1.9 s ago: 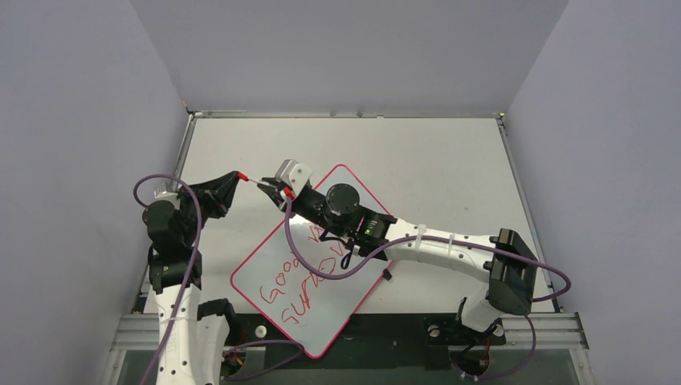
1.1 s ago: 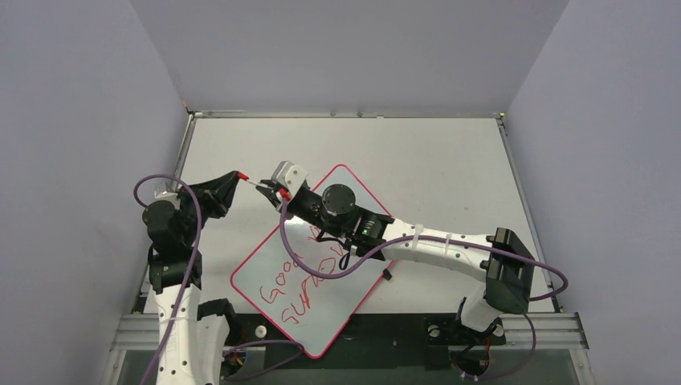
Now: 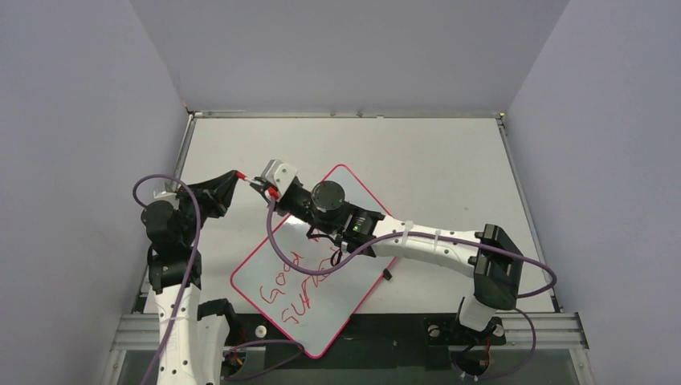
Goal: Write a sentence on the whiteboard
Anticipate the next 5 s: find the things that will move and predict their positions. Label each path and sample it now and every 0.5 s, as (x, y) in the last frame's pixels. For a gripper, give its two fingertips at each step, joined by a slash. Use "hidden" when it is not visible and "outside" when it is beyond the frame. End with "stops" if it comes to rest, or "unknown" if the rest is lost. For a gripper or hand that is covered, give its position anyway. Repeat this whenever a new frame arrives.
white marker pen: (261, 185) (256, 182) (245, 167) (231, 149) (229, 143) (243, 156) (257, 148) (370, 145) (436, 199) (438, 228) (431, 247)
red marker cap: (239, 174) (237, 173) (225, 160) (211, 145) (209, 140) (227, 154) (238, 145) (355, 136) (429, 186) (432, 219) (424, 240)
robot's left gripper: (237, 174)/(235, 171) (234, 172)/(233, 170) (227, 164)/(225, 161) (208, 146)/(206, 144) (203, 141)/(201, 139) (237, 157)/(232, 147) (240, 158)/(236, 149) (238, 164)/(241, 156) (215, 184)/(226, 174) (209, 209)/(222, 198) (206, 210)/(219, 199)
robot's right gripper: (251, 184)/(254, 180) (245, 181)/(248, 177) (239, 171)/(242, 167) (220, 150)/(223, 147) (217, 144)/(220, 142) (233, 157)/(236, 155) (250, 144)/(253, 142) (361, 137)/(365, 137) (434, 193)/(438, 194) (435, 221)/(438, 223) (429, 239)/(436, 244)

